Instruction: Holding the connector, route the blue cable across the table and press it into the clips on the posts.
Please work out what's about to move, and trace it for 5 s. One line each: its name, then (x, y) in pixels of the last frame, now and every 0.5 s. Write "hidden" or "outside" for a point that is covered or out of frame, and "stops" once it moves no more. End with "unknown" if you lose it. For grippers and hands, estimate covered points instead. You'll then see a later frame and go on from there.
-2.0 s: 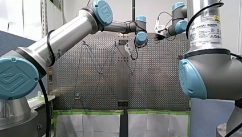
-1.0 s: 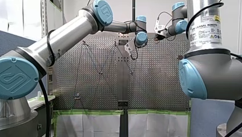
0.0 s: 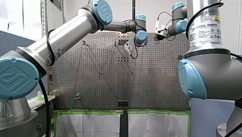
robot's left gripper: (133, 44) (135, 43) (135, 48) (138, 51) (144, 42) (132, 36) (125, 37) (124, 43) (124, 49) (122, 54) (123, 67)

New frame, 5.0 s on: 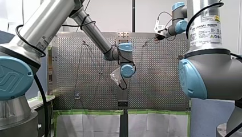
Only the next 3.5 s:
robot's left gripper: (123, 67) (122, 81) (116, 90) (117, 88) stops

